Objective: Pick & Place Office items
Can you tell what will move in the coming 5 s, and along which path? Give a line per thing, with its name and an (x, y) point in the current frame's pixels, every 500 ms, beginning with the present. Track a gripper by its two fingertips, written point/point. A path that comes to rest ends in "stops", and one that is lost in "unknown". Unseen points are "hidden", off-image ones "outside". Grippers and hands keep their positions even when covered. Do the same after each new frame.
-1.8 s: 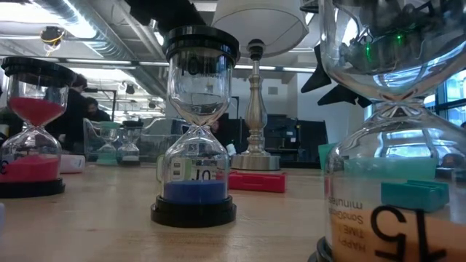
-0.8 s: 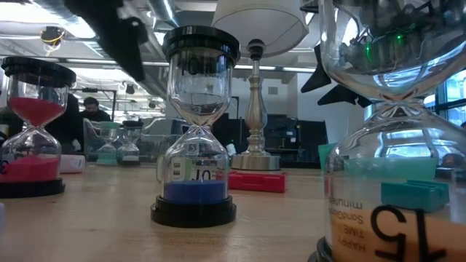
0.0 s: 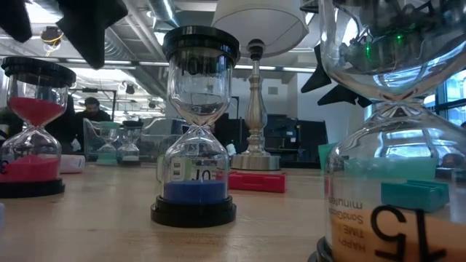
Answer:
red sand hourglass: (34, 127) (34, 127) (34, 127) (50, 118) (66, 108) (116, 89) (172, 73) (168, 95) (157, 121) (151, 135) (149, 140)
robot's left gripper: (102, 69)/(34, 44) (101, 71)/(32, 46) (93, 93)/(23, 81) (89, 95)/(24, 86) (84, 93)/(38, 86) (172, 16)/(167, 16) (169, 58)/(172, 65) (164, 78)/(170, 83) (152, 112)/(158, 115) (149, 119)/(155, 122) (148, 124)/(155, 127)

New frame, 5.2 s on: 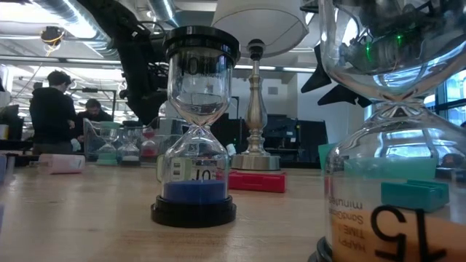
pink combination padlock: (59, 164) (59, 164) (59, 164) (59, 164) (59, 164) (59, 164) (59, 164) (59, 164) (59, 164) (63, 164) (154, 80)
robot's left gripper: (147, 124)/(155, 127) (147, 124)/(155, 128) (146, 124)/(156, 127) (156, 100)/(166, 100) (151, 83)/(156, 72) (102, 104)/(115, 98) (78, 127)/(90, 126) (67, 136)/(84, 145) (51, 167)/(73, 175) (60, 170)/(71, 174) (162, 71)/(168, 75)

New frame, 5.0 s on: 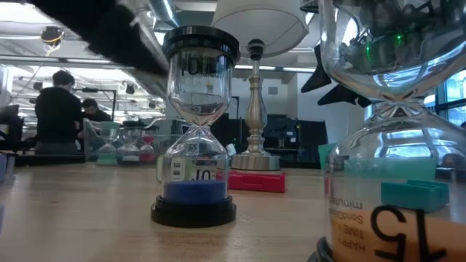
pink combination padlock: (154, 80) (200, 78) (238, 77) (239, 77) (241, 78) (244, 80) (245, 82) (246, 83) hidden hidden hidden
robot's left gripper: (162, 71)/(168, 75) (200, 70)/(208, 82) (235, 76)/(244, 89) (236, 76)/(245, 89) (237, 80)/(247, 92) (236, 81)/(245, 93) (233, 83)/(243, 95) (234, 83)/(244, 95) (222, 56)/(242, 67) (216, 54)/(236, 67) (217, 57)/(236, 68)
robot's right gripper: (300, 90)/(316, 101) (297, 82)/(313, 95) (292, 74)/(306, 95) (290, 66)/(302, 90) (271, 60)/(278, 91) (227, 63)/(239, 93) (228, 80)/(240, 100) (232, 86)/(237, 95) (245, 91)/(251, 98) (326, 99)/(335, 100) (368, 128)/(378, 124)

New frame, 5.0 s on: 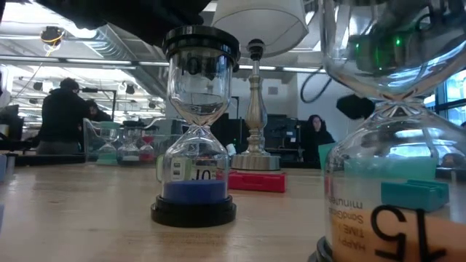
robot's left gripper: (217, 57)/(236, 68) (217, 57)/(236, 68) (217, 57)/(236, 68) (217, 57)/(236, 68) (239, 74)/(255, 75) (158, 109)/(148, 92) (21, 100)/outside outside (7, 148)/outside (6, 157)/outside (17, 166)/outside
robot's right gripper: (368, 128)/(378, 124) (380, 149)/(388, 143) (375, 157)/(386, 150) (364, 157)/(377, 148) (358, 135)/(369, 126) (331, 115)/(340, 108) (305, 107)/(314, 101) (297, 104)/(307, 100) (294, 103)/(304, 99) stops

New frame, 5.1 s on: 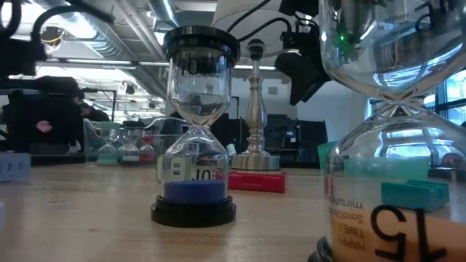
lavender-blue combination padlock: (11, 167) (105, 87) hidden hidden hidden hidden (268, 49) hidden hidden hidden hidden
robot's left gripper: (24, 164)/outside (125, 81)/(110, 95) (174, 24)/(180, 36) (188, 36)/(197, 47) (213, 26)/(221, 35) (217, 24)/(224, 35) (208, 15)/(219, 29) (197, 21)/(210, 32) (194, 28)/(206, 40) (197, 38)/(210, 49) (197, 39)/(209, 50)
robot's right gripper: (291, 102)/(302, 99) (266, 91)/(278, 92) (209, 12)/(216, 30) (207, 6)/(219, 34) (208, 13)/(223, 38) (210, 29)/(218, 42) (239, 43)/(245, 49) (340, 80)/(346, 78) (367, 128)/(376, 124) (365, 134)/(371, 130) (367, 146)/(372, 139)

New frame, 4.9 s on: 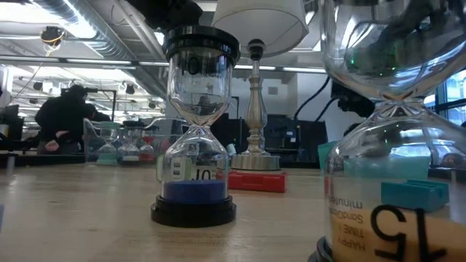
robot's left gripper: (197, 39)/(209, 50) (196, 40)/(208, 51) (196, 40)/(208, 51) (155, 75)/(146, 58) outside outside outside outside (167, 12)/(169, 11) outside outside
robot's right gripper: (366, 143)/(372, 137) (367, 152)/(373, 143) (344, 145)/(352, 134) (316, 113)/(323, 106) (314, 108)/(320, 102) (311, 107)/(317, 101) (308, 106)/(315, 100) (307, 105)/(314, 100) (256, 66)/(259, 68) outside/(230, 1) outside

